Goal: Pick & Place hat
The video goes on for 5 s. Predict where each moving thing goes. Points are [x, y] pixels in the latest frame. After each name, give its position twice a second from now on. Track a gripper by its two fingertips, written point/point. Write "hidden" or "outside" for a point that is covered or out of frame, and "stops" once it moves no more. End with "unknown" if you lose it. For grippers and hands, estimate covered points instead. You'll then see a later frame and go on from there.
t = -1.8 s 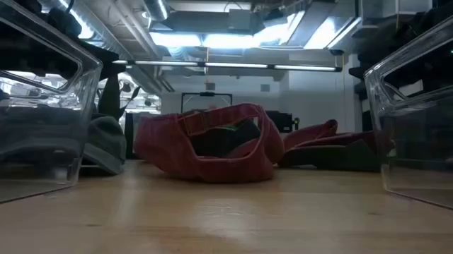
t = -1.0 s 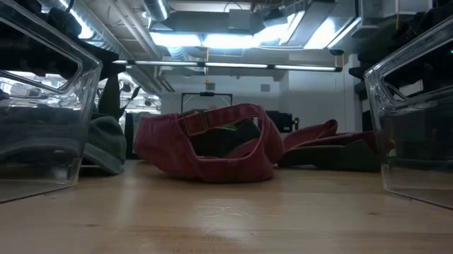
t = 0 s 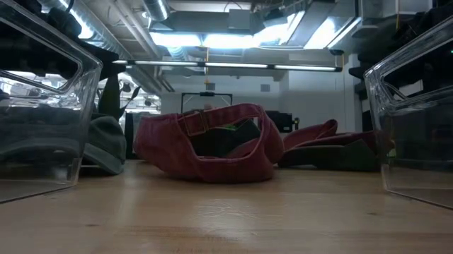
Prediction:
right gripper: [349, 71]/[358, 57] [352, 63]/[360, 48] [355, 54]/[363, 40] [351, 48]/[358, 36] [346, 43]/[352, 33] [337, 42]/[343, 35] [314, 60]/[322, 62] [294, 82]/[305, 90] [283, 111]/[295, 117] [275, 132]/[285, 137] [269, 143]/[280, 153]

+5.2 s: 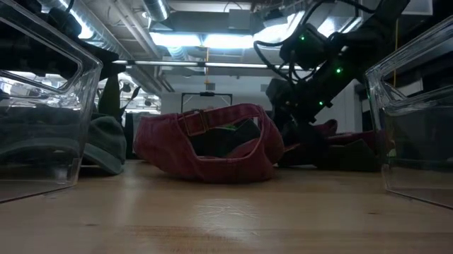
red baseball cap: [209, 144] [209, 144] [208, 144] [206, 144] [204, 144] [197, 144] [185, 143] [178, 140] stops
dark green baseball cap: [232, 143] [232, 143] [232, 142] [234, 141] [235, 139] [243, 129] [264, 105] [273, 54] [288, 45] [287, 40] [301, 21]
right gripper: [268, 148]/[279, 161] [268, 152]/[279, 164] [272, 153]/[278, 162] [274, 149]/[279, 155] [276, 144]/[280, 148] [273, 119]/[276, 122] [275, 72]/[279, 74] [288, 27]/[291, 29] [294, 12]/[297, 14] [294, 6]/[298, 8] outside

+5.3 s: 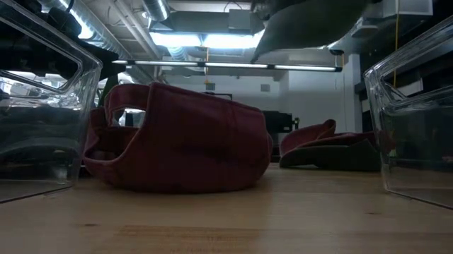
dark green baseball cap: [310, 10] hidden hidden [439, 11] [439, 18] [439, 28] [439, 37] [439, 45] [439, 52] [437, 58] [432, 66]
right gripper: outside outside outside outside outside outside outside outside outside [430, 41]/[435, 43] [419, 50]/[424, 52]

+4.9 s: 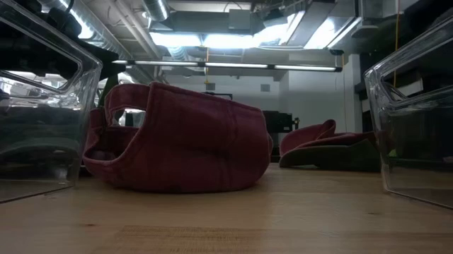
dark green baseball cap: [433, 64] [428, 74] stops
right gripper: [422, 48]/[426, 50] [409, 57]/[414, 59] [399, 57]/[413, 59] [386, 53]/[408, 53] [360, 41]/[384, 38] [339, 36]/[367, 36] [320, 33]/[353, 39] [302, 30]/[338, 41] [283, 42]/[314, 52] [266, 72]/[291, 81] [258, 113]/[282, 122]

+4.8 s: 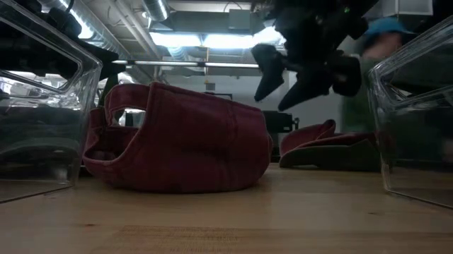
red baseball cap: [178, 140] [178, 140] [178, 140] [178, 139] [193, 123] [211, 98] [232, 67] [235, 76] [225, 111] [217, 140] [218, 144]
right gripper: [256, 99]/[280, 109] [262, 133]/[286, 140] [253, 150]/[273, 156] [252, 155]/[268, 160] [267, 131]/[278, 135] [274, 103]/[283, 107] [275, 72]/[283, 76] [277, 84]/[285, 88] [279, 123]/[287, 129] [276, 150]/[284, 156] [253, 122]/[263, 126]

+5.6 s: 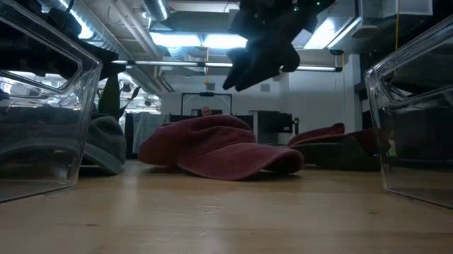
red baseball cap: [219, 148] [219, 148] [219, 149] [220, 150] [222, 148] [229, 136] [246, 123] [250, 119] [244, 112] [236, 104] [229, 96]
left gripper: [126, 68]/[118, 56] [126, 68]/[118, 56] [126, 68]/[118, 56] [126, 68]/[118, 56] [126, 68]/[118, 56] [126, 68]/[118, 56] [126, 68]/[118, 56] [126, 68]/[118, 56] [123, 55]/[103, 42] [120, 39]/[83, 23] [116, 24]/[64, 5]
right gripper: [224, 88]/[237, 90] [202, 97]/[214, 100] [195, 125]/[206, 128] [203, 132]/[212, 134] [208, 126]/[212, 128] [212, 97]/[216, 99] [231, 76]/[235, 77] [236, 70]/[241, 71] [235, 64]/[239, 65] [232, 57]/[237, 59] [230, 51]/[235, 52]

